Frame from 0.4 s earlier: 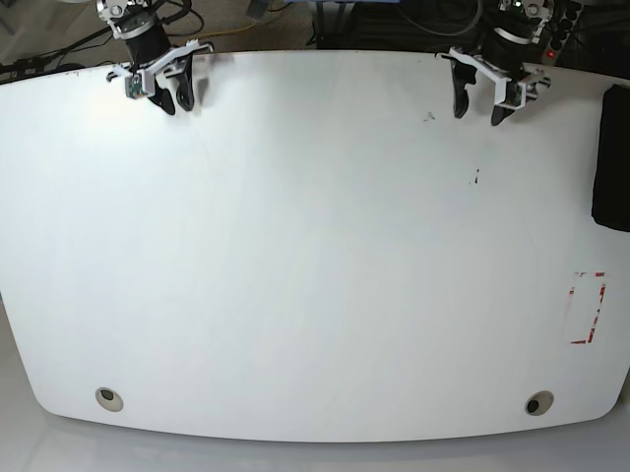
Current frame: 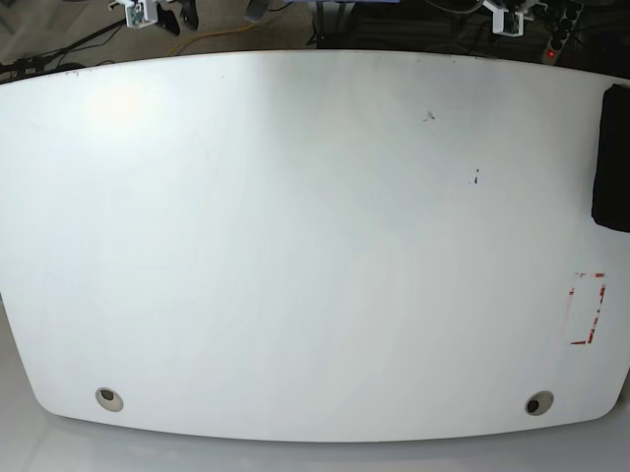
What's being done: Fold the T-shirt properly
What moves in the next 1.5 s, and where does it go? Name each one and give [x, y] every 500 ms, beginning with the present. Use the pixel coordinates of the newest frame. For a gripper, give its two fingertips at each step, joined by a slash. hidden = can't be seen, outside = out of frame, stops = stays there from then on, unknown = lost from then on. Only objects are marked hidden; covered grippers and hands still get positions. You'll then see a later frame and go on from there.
robot's left gripper: [493, 38]/[462, 33] outside outside [441, 8]/[424, 8]
robot's right gripper: [187, 32]/[173, 36] outside [217, 2]/[206, 2] [224, 24]/[213, 24]

